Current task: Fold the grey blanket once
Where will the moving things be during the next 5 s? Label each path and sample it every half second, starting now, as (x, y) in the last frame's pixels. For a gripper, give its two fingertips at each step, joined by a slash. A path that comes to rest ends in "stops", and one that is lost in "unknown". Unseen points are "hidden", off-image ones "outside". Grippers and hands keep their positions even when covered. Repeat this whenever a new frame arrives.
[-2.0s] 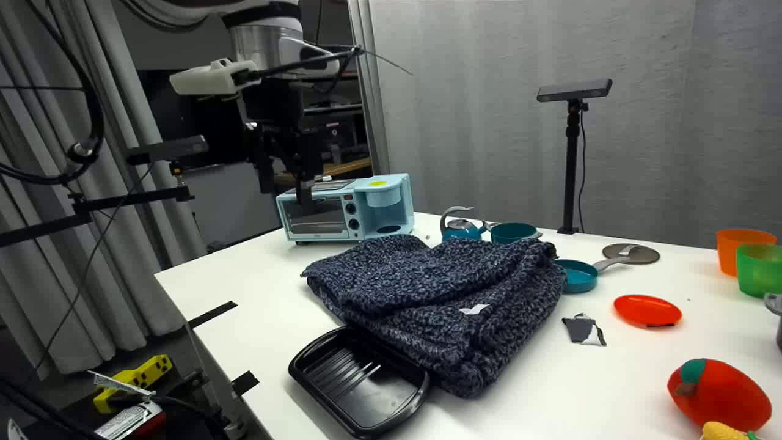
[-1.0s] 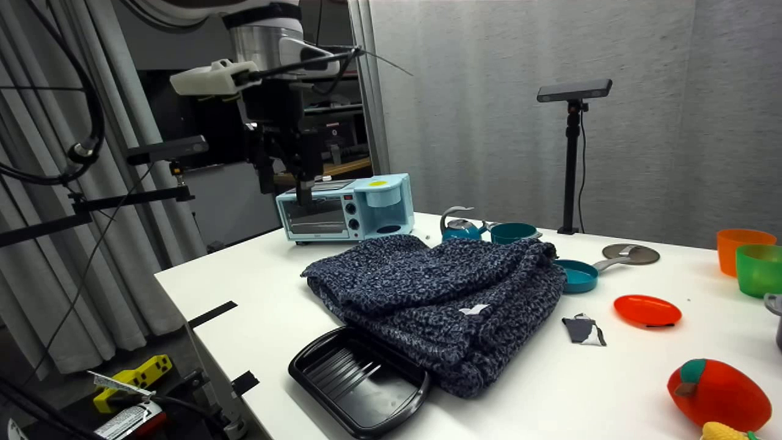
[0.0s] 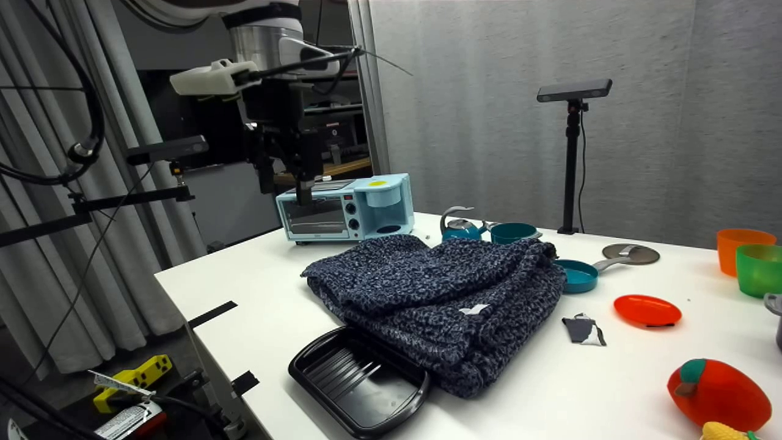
gripper: (305, 204)/(271, 193) (321, 197)/(285, 189) (370, 202)/(333, 197) (368, 197)/(331, 192) (347, 206)/(310, 203) (319, 223)/(282, 222) (312, 227)/(275, 227) (324, 231)/(288, 233) (334, 229)/(304, 228) (334, 236)/(306, 233) (336, 236)/(309, 233)

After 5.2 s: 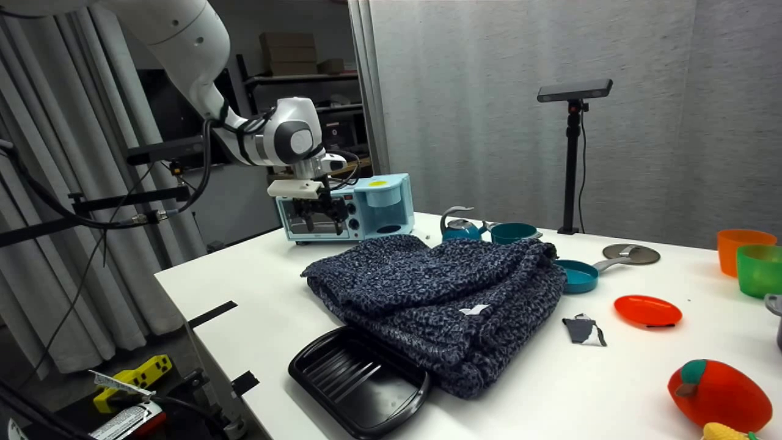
gripper: (339, 233)/(313, 230) (342, 232)/(317, 229) (340, 233)/(315, 229) (341, 233)/(316, 229) (342, 234)/(318, 230) (342, 238)/(318, 234) (338, 242)/(313, 239) (336, 249)/(310, 247) (322, 282)/(293, 281) (326, 276)/(296, 280) (326, 273)/(296, 279)

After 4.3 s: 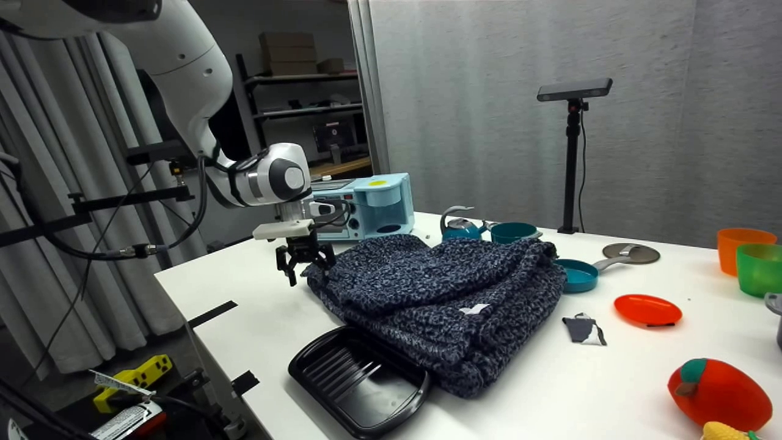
dark grey knitted blanket: (440, 306) (440, 306) (440, 306) (442, 306) (442, 306) (441, 303) (442, 297) (446, 283) (448, 280) (450, 291) (452, 303)
gripper: (325, 284)/(295, 285) (324, 271)/(294, 277) (335, 273)/(306, 281) (337, 274)/(318, 279) (329, 277)/(325, 278) (332, 262)/(330, 262) (365, 210)/(362, 210) (399, 175)/(397, 175) (401, 205)/(400, 203) (388, 229)/(388, 216) (397, 224)/(393, 202)

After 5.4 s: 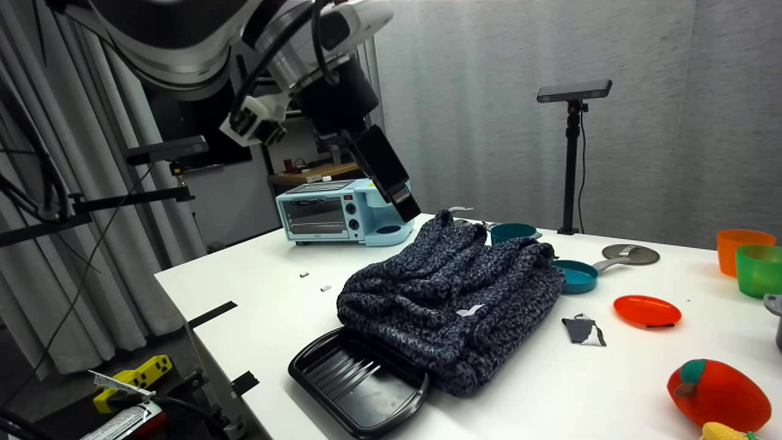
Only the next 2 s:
gripper: (411, 216)/(393, 200) (344, 179)/(321, 179) (343, 159)/(319, 167) (352, 158)/(329, 166) (352, 157)/(329, 165)

